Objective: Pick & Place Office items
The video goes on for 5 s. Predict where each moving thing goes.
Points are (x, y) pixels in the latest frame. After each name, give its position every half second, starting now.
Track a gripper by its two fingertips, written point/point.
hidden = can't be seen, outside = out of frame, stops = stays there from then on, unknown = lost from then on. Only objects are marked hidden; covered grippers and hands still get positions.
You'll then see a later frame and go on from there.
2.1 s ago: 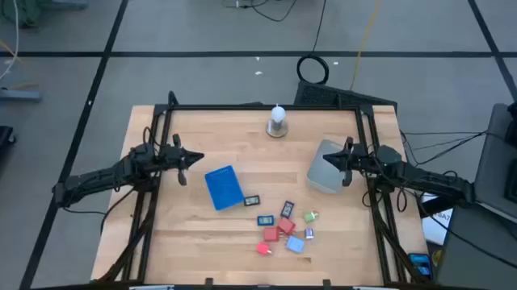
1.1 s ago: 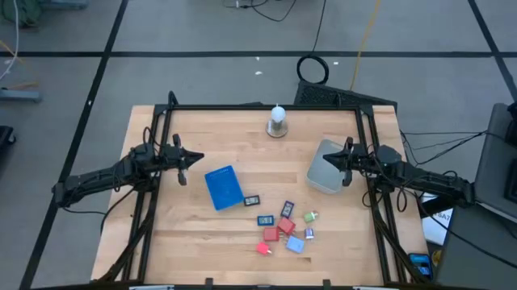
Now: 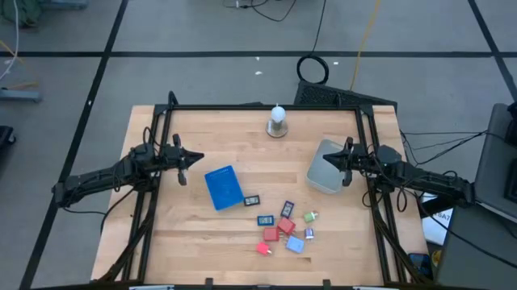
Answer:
robot's right gripper: (323, 157)/(323, 157) (323, 157)/(323, 157) (324, 156)/(324, 156) (323, 157)/(323, 157) (323, 158)/(323, 158) (323, 163)/(323, 163) (314, 191)/(314, 191) (311, 219)/(305, 205) (310, 223)/(305, 208) stops

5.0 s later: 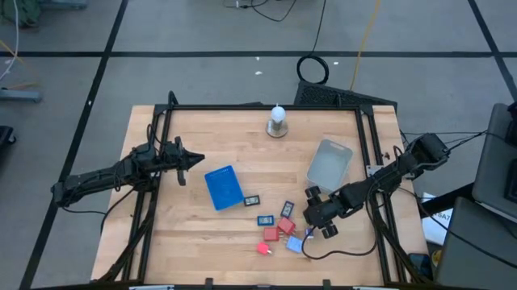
green charger plug: hidden (308, 208) (313, 197) (319, 180) (325, 166) hidden hidden hidden hidden (330, 168) (330, 168)
robot's right gripper: (310, 220)/(306, 211) (307, 216)/(305, 210) (312, 200)/(310, 193) (326, 180)/(325, 173) (329, 165)/(330, 159) (330, 168)/(332, 162) (328, 169)/(330, 164) (328, 173)/(330, 167) (329, 172)/(332, 163) (320, 171)/(320, 163) (326, 182)/(326, 182)

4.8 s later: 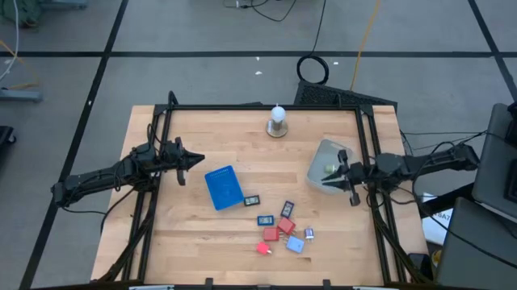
purple charger plug: (309, 234) (309, 234) (309, 234) (309, 234) (309, 234) (309, 234) (309, 234) (309, 234) (309, 234) (309, 234) (312, 222)
robot's right gripper: (324, 182)/(323, 180) (326, 184)/(326, 184) (321, 188)/(321, 188) (314, 216)/(314, 215) (315, 233)/(314, 231) (309, 234)/(304, 218) (309, 241)/(304, 226) (309, 238)/(305, 223) (310, 238)/(305, 224) (309, 239)/(304, 226) (308, 237)/(305, 230)

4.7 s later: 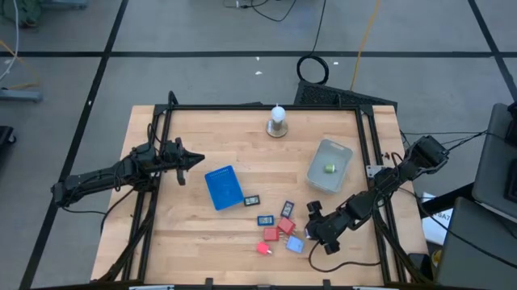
purple charger plug: (309, 234) (315, 214) (321, 195) (325, 180) (326, 174) (328, 167) (327, 163) hidden hidden hidden hidden
robot's right gripper: (309, 238)/(305, 229) (306, 239)/(303, 230) (320, 206)/(317, 196) (332, 181)/(330, 172) (328, 178)/(328, 170) (329, 170)/(329, 163) (324, 163)/(327, 156) (321, 161)/(324, 156) (320, 161)/(324, 155) (319, 162)/(323, 155) (318, 160)/(322, 151)

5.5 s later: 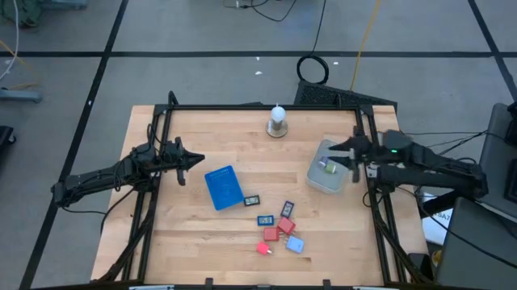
robot's right gripper: (329, 155)/(329, 148) (342, 168)/(342, 167) (333, 171)/(333, 170) (327, 178)/(327, 178) (323, 182)/(323, 182) (310, 204)/(310, 203) (295, 221)/(287, 208) (298, 233)/(284, 219) (293, 229)/(280, 216) (291, 230)/(277, 217) (290, 232)/(276, 219)

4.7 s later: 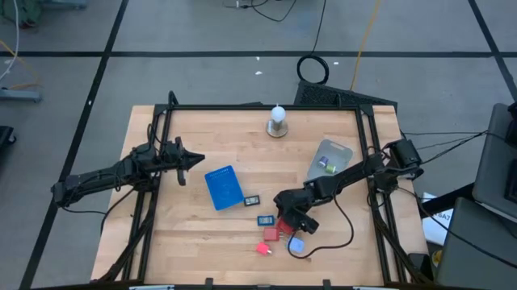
dark red charger block: (286, 226) (285, 226) (289, 230) (293, 231) (308, 213) (319, 185) (328, 157) (328, 162) (327, 167) (321, 175) (321, 176)
robot's right gripper: (291, 230)/(277, 217) (290, 233)/(276, 221) (291, 237)/(281, 228) (293, 238)/(283, 228) (311, 226)/(301, 212) (322, 163)/(326, 149) (323, 160)/(329, 150) (324, 164)/(330, 154) (323, 169)/(328, 159) (315, 169)/(323, 152) (327, 163)/(328, 153)

